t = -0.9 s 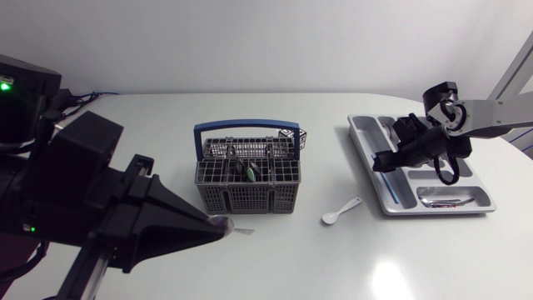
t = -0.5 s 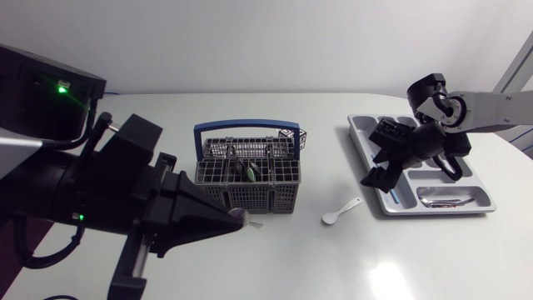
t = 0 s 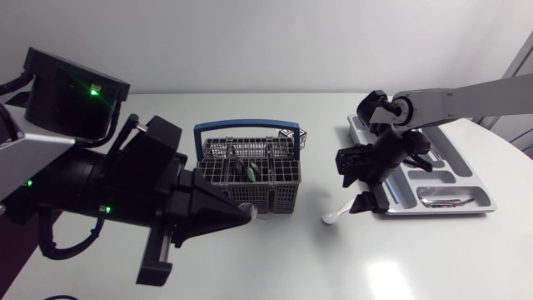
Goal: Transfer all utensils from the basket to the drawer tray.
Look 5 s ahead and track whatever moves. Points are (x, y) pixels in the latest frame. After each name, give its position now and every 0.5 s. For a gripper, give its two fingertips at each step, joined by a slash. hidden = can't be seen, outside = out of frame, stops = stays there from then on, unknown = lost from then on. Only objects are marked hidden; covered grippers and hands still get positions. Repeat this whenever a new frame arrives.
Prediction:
white plastic spoon: (341, 212) (341, 212) (345, 218) (350, 225) (355, 232) (355, 229) (379, 220) (420, 207) (445, 198) stops
metal spoon: (249, 212) (252, 217) (254, 219) (256, 220) (257, 222) (257, 222) (258, 218) (260, 211) (263, 199) (269, 188) (272, 189)
robot's left gripper: (250, 221)/(250, 221) (255, 225)/(255, 226) (257, 228)/(257, 228) (258, 229)/(259, 229) (259, 229)/(259, 230) (259, 229)/(259, 230) (259, 229)/(259, 229) (258, 228)/(258, 228) (267, 201)/(267, 201) (273, 194)/(273, 194) (275, 195)/(275, 195)
robot's right gripper: (352, 217)/(346, 189) (351, 219)/(342, 202) (351, 219)/(349, 216) (370, 190)/(368, 188) (363, 233)/(354, 214) (356, 233)/(352, 226) (362, 238)/(362, 237) (417, 204)/(416, 202) (443, 198)/(443, 197) (436, 197)/(428, 171) (355, 189)/(348, 154)

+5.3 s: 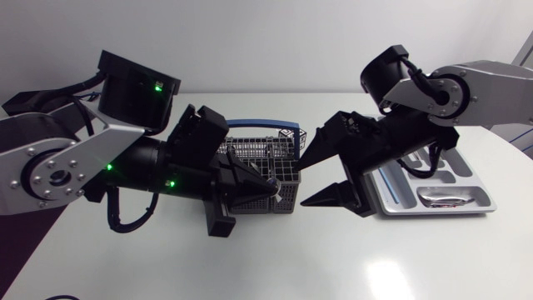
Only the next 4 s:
metal spoon: (274, 188) (276, 194) (279, 200) (333, 193) (402, 181) (449, 183) (459, 192) (451, 200) (450, 202)
robot's left gripper: (278, 192)/(278, 192) (283, 199)/(283, 200) (281, 198)/(281, 198) (261, 143)/(278, 166) (221, 119)/(249, 139) (214, 125)/(243, 147) (208, 133)/(237, 155) (205, 133)/(232, 158) (197, 150)/(220, 176)
robot's right gripper: (302, 208)/(295, 171) (278, 211)/(274, 191) (278, 212)/(277, 210) (294, 216)/(294, 216) (391, 185)/(391, 185) (447, 192)/(447, 192) (458, 203)/(458, 200) (451, 204)/(452, 171) (360, 196)/(369, 158)

